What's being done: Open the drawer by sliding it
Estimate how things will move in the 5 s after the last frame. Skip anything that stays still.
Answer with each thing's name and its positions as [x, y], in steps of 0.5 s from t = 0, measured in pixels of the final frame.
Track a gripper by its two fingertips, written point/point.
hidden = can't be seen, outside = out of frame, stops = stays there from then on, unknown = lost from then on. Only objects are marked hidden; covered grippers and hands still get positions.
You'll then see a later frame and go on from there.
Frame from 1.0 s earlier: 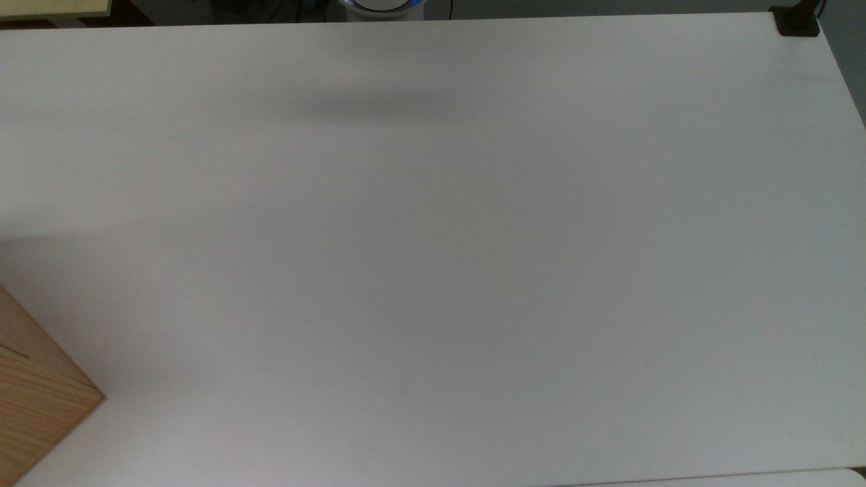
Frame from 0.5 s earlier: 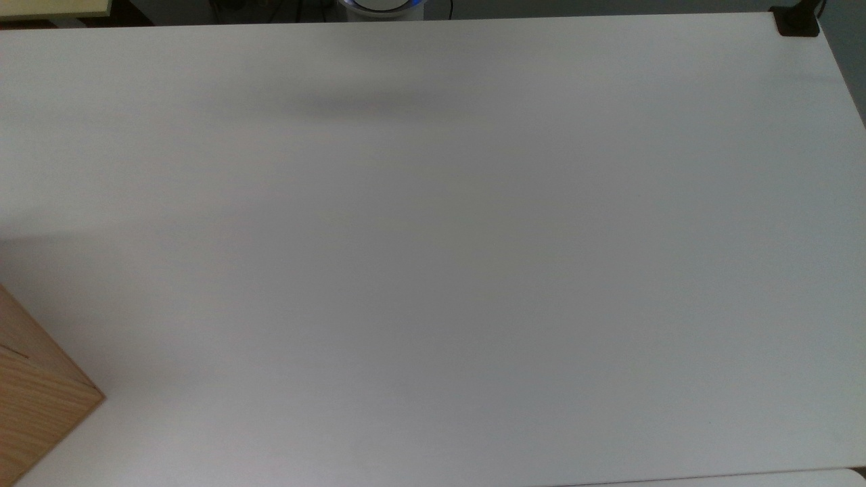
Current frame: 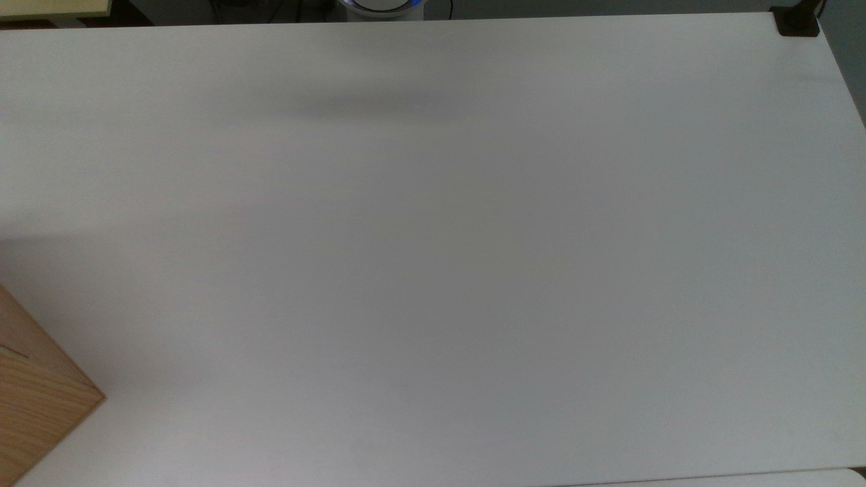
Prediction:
wooden drawer with black handle: [7, 331] [7, 331] [7, 331] [7, 331] [7, 331] [7, 331] [7, 331] [7, 325] [10, 297] [30, 233] [57, 181]
gripper: outside/[263, 6] [192, 3]/[269, 1] [124, 15]/[208, 1] outside/[75, 90] outside outside outside outside outside [31, 131]/[45, 131] [98, 81]/[111, 79]

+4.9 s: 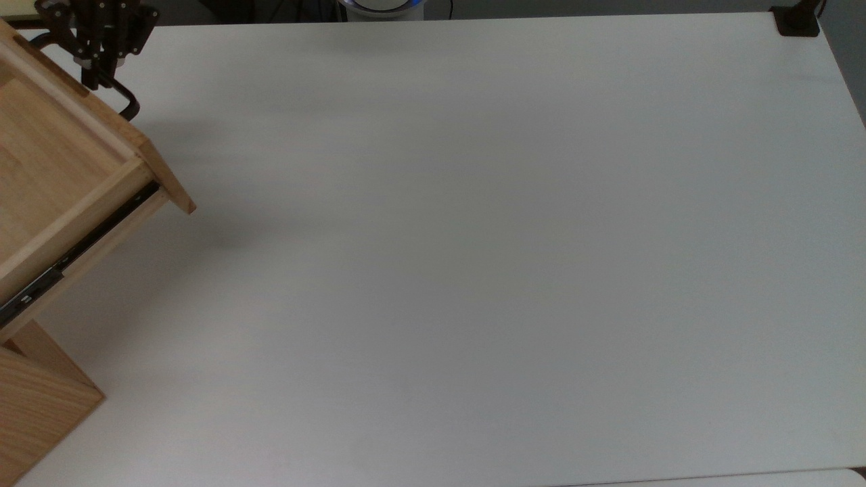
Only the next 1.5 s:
gripper: [94, 84]/[106, 83] [108, 46]/[152, 38] [253, 4]/outside [329, 45]/[401, 53]

